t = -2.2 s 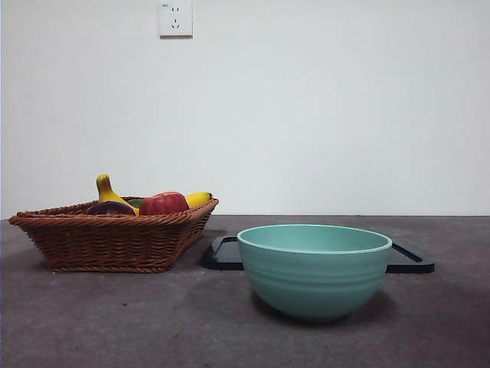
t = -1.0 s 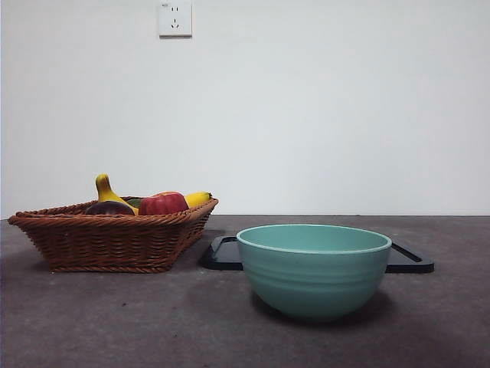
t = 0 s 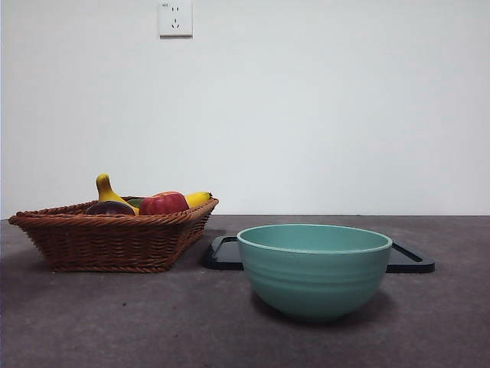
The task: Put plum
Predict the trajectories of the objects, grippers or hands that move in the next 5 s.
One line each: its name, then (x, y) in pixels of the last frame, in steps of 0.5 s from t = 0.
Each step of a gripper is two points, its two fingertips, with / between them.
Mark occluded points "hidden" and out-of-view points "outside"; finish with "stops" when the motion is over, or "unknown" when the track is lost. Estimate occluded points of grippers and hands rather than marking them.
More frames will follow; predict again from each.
dark purple plum: (109, 226) (109, 226) (109, 226) (109, 226) (105, 221) (186, 146) (278, 180) (294, 246) (292, 265) (313, 264) (313, 264)
left gripper: outside outside (27, 81)/(79, 51) (85, 177)/(134, 167) (85, 220)/(131, 217) (162, 156)/(217, 145) (247, 187)/(314, 185) (264, 246)/(340, 251) (257, 218)/(332, 214) (187, 84)/(243, 50) (34, 94)/(84, 36)

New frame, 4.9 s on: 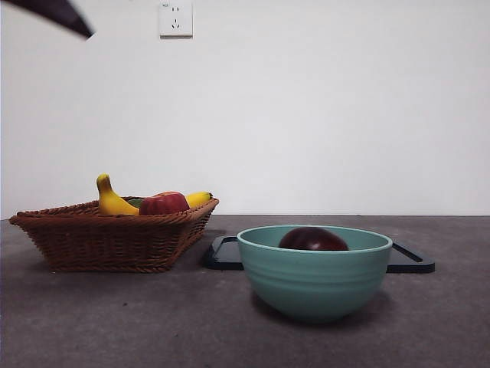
dark purple plum: (313, 264) (313, 264) (313, 264) (313, 264) (309, 255) (294, 195) (303, 201) (299, 224) stops
teal bowl: (314, 272) (314, 272) (314, 272) (314, 272) (310, 264) (295, 201) (304, 207) (299, 231) stops
left gripper: (31, 86)/(91, 35) (41, 103)/(77, 35) (44, 100)/(80, 32) stops
right gripper: outside outside (412, 102)/(460, 140) (359, 218)/(397, 227) (347, 244)/(364, 245) (333, 186)/(341, 187) (337, 195)/(343, 197) (331, 223)/(339, 224) (339, 117)/(361, 122) (413, 30)/(438, 43) (472, 63)/(488, 82)

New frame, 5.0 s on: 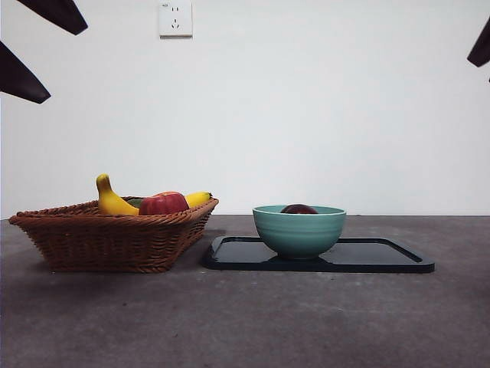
dark purple plum: (299, 225) (299, 225) (299, 225) (299, 225) (299, 225) (299, 225) (301, 196) (302, 149) hidden hidden hidden
left gripper: (46, 100)/(82, 31) (50, 97)/(89, 27) (106, 84)/(153, 20) (220, 98)/(270, 59) (268, 175)/(318, 158) (275, 211)/(323, 205) (280, 195)/(323, 191) (283, 147)/(324, 143) outside outside outside

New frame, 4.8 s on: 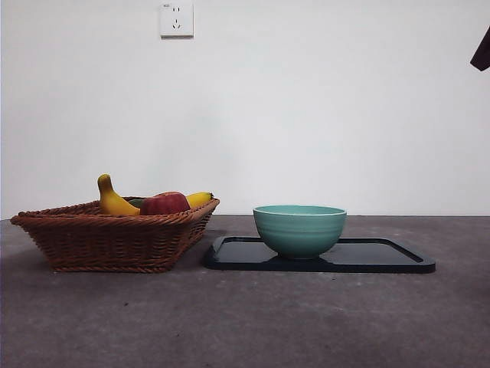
dark purple plum: hidden hidden (87, 136) (103, 192) (106, 222) (108, 225) stops
left gripper: outside outside (63, 131)/(112, 127) (82, 189)/(128, 188) (86, 216)/(133, 215) (33, 105)/(71, 90) outside outside outside outside outside
right gripper: (475, 67)/(488, 86) (475, 67)/(488, 86) (475, 67)/(488, 86) (475, 67)/(488, 86) (475, 67)/(488, 86) (475, 67)/(488, 86) (475, 67)/(488, 86) (444, 54)/(468, 76) (372, 82)/(406, 100) (325, 167)/(358, 176) (324, 212)/(342, 216)

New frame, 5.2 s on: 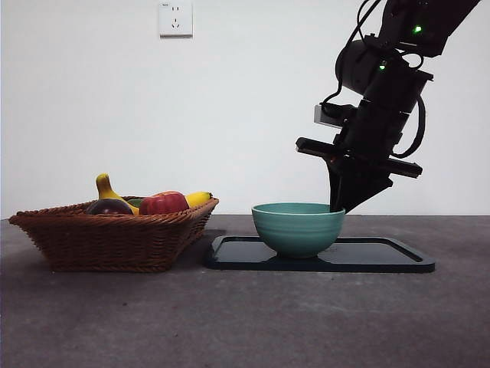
teal bowl: (298, 229) (322, 105) (322, 168) (310, 254) (302, 271) stops
right gripper: (332, 217)/(337, 218) (361, 92)/(368, 94) (361, 150)/(371, 152) (350, 234)/(361, 235) (373, 173)/(391, 190) (424, 38)/(454, 80) (457, 11)/(485, 61) (475, 39)/(488, 86) stops

